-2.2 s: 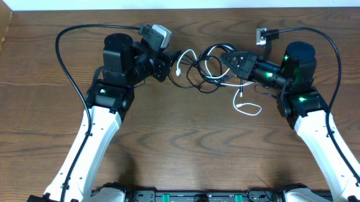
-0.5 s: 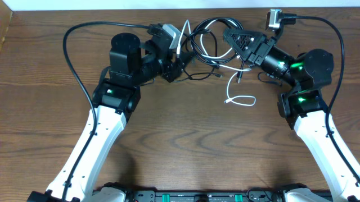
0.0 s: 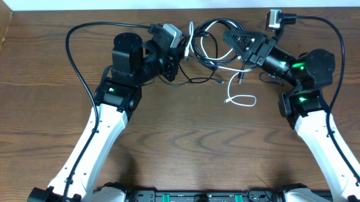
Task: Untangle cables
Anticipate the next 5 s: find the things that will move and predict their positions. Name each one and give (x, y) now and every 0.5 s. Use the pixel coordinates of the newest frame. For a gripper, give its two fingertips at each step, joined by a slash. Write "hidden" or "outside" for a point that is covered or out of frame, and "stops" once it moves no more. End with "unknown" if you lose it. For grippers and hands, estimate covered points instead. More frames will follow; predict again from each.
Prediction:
black cable: (210, 50) (217, 49) (228, 39) (227, 41) (226, 44) (223, 49) (222, 52) (222, 52) (218, 53) (216, 53) (221, 51)
white cable: (222, 62) (232, 59) (235, 53) (235, 55) (235, 57) (233, 59) (231, 61) (231, 61) (232, 60) (235, 59) (237, 57)
robot's left gripper: (187, 46)/(187, 47) (180, 48)/(181, 48) (178, 62)/(179, 63) (176, 53)/(186, 59) (185, 52)/(197, 63) (196, 51)/(208, 63) (204, 55)/(205, 56) (195, 56)/(196, 57) (167, 62)/(168, 62) (144, 70)/(145, 70) (130, 70)/(139, 70)
robot's right gripper: (227, 34)/(227, 34) (241, 32)/(241, 32) (247, 25)/(247, 25) (244, 28)/(244, 28) (243, 29)/(243, 29) (240, 31)/(240, 32) (238, 33)/(238, 33) (238, 33)/(238, 34) (238, 33)/(238, 33) (245, 30)/(245, 30) (246, 29)/(246, 30)

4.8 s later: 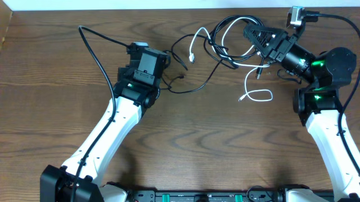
black cable: (215, 53) (231, 48) (230, 54) (227, 58) (223, 61) (221, 64) (218, 66) (215, 64) (211, 59) (207, 48) (214, 46)
white cable: (236, 58) (238, 56) (240, 55) (241, 56) (238, 60) (232, 66) (231, 69) (233, 70) (237, 68) (247, 59) (260, 57)
robot's left gripper: (129, 69)/(130, 69) (163, 71)/(188, 81) (210, 81)/(218, 103) (207, 77)/(217, 99) (206, 70)/(219, 94) (204, 59)/(220, 82) (182, 40)/(206, 57) (135, 35)/(166, 37) (89, 45)/(116, 36) (58, 54)/(83, 43) (43, 60)/(69, 49)
robot's right gripper: (246, 30)/(246, 30) (250, 27)/(249, 27) (255, 25)/(254, 25) (253, 27)/(253, 27) (246, 33)/(246, 33) (238, 38)/(237, 38) (237, 43)/(236, 43) (237, 46)/(236, 46) (249, 42)/(249, 42) (258, 36)/(258, 37) (276, 33)/(275, 33)

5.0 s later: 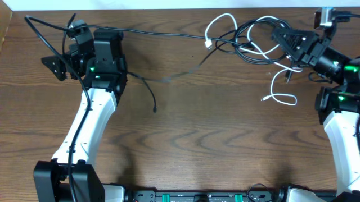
black cable: (214, 46) (228, 41) (236, 40) (239, 53) (243, 60) (247, 67) (231, 77) (213, 91) (209, 96) (208, 98) (207, 99)
white cable: (260, 57) (269, 56) (274, 56) (278, 56) (279, 58) (279, 59) (260, 67) (228, 85) (219, 91) (216, 94) (214, 97)
robot's left gripper: (43, 60)/(69, 49) (24, 68)/(49, 55) (67, 58)/(94, 58) (150, 91)/(166, 108) (177, 94)/(184, 117) (140, 67)/(157, 88) (146, 49)/(165, 70) (158, 51)/(170, 78) (174, 53)/(183, 85) (184, 57)/(191, 89) (185, 57)/(191, 91)
robot's right gripper: (276, 33)/(275, 33) (286, 33)/(285, 33) (290, 32)/(289, 33) (291, 31)/(290, 32) (291, 31)/(291, 31) (291, 31)/(290, 31) (267, 39)/(267, 39) (226, 67)/(225, 66) (215, 82)/(214, 81) (212, 84)/(212, 82) (215, 81)/(215, 80)

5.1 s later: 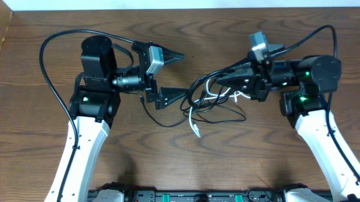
black cable: (207, 100) (210, 94) (207, 98) (206, 99) (205, 99) (202, 93) (192, 86) (196, 84) (197, 84) (197, 86) (194, 85)
white cable: (214, 98) (224, 89) (219, 95) (215, 96) (210, 97) (208, 82) (198, 68) (202, 68) stops
robot's left gripper: (185, 58)/(191, 91) (187, 59)/(191, 93) (198, 67)/(198, 103) (199, 80)/(198, 90) (198, 83)/(198, 85) (194, 73)/(194, 74) (179, 59)/(180, 60) (193, 56)/(193, 57) (195, 56)/(195, 57) (201, 59)/(202, 60) (201, 58)/(202, 59)
robot's right gripper: (218, 79)/(218, 77) (229, 69)/(229, 67) (221, 75)/(220, 73) (216, 78)/(216, 77) (216, 78)/(216, 77) (221, 91)/(216, 61) (226, 69)/(224, 50) (213, 69)/(209, 58) (212, 62)/(210, 56) (208, 57)/(208, 54) (208, 54)/(208, 54)

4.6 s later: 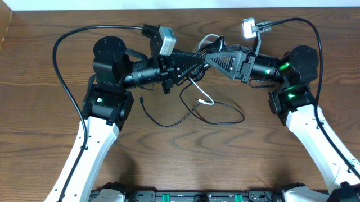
black cable: (197, 87) (193, 84) (182, 88) (168, 94) (161, 101) (162, 98) (168, 81) (170, 74) (177, 80) (180, 81) (185, 81)
white cable: (204, 66) (203, 68) (205, 64) (208, 57) (171, 62) (154, 67) (186, 57) (193, 55) (204, 72) (196, 74) (201, 76)
robot's left gripper: (202, 59)/(202, 60) (197, 54)/(197, 55) (153, 52)/(154, 52) (121, 66)/(122, 66) (110, 68)/(111, 68) (136, 56)/(137, 56) (162, 39)/(163, 40) (164, 29)/(165, 30) (180, 38)/(180, 39) (186, 40)/(186, 41) (190, 37)/(190, 38)
robot's right gripper: (208, 56)/(208, 53) (207, 55)/(207, 55) (220, 55)/(220, 55) (265, 36)/(265, 36) (291, 28)/(291, 28) (280, 32)/(280, 32) (235, 44)/(233, 49) (216, 52)/(220, 56) (215, 53)/(221, 57) (204, 60)/(211, 63) (203, 62)/(209, 64)

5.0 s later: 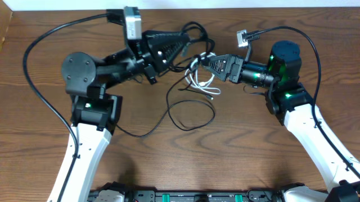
black cable: (185, 81) (183, 74) (178, 69) (176, 76) (196, 93) (211, 98) (202, 104) (202, 104) (205, 109) stops
white cable: (201, 76) (219, 68) (233, 64) (245, 63) (260, 64) (253, 64) (232, 63) (227, 64) (223, 66) (220, 68) (216, 70)
robot's left gripper: (190, 37)/(190, 38) (185, 34)/(185, 35) (126, 25)/(127, 25) (114, 32)/(115, 32) (78, 44)/(78, 44) (116, 45)/(129, 47) (164, 49)/(179, 63) (193, 58)/(202, 76) (211, 65)/(217, 89) (207, 56)/(215, 80) (208, 59)/(213, 70)
robot's right gripper: (203, 62)/(209, 64) (213, 59)/(213, 59) (241, 53)/(241, 53) (246, 54)/(246, 54) (267, 49)/(267, 49) (249, 46)/(249, 46) (230, 46)/(230, 46) (228, 47)/(228, 47) (222, 50)/(222, 50) (221, 50)/(221, 50) (217, 55)/(217, 55)

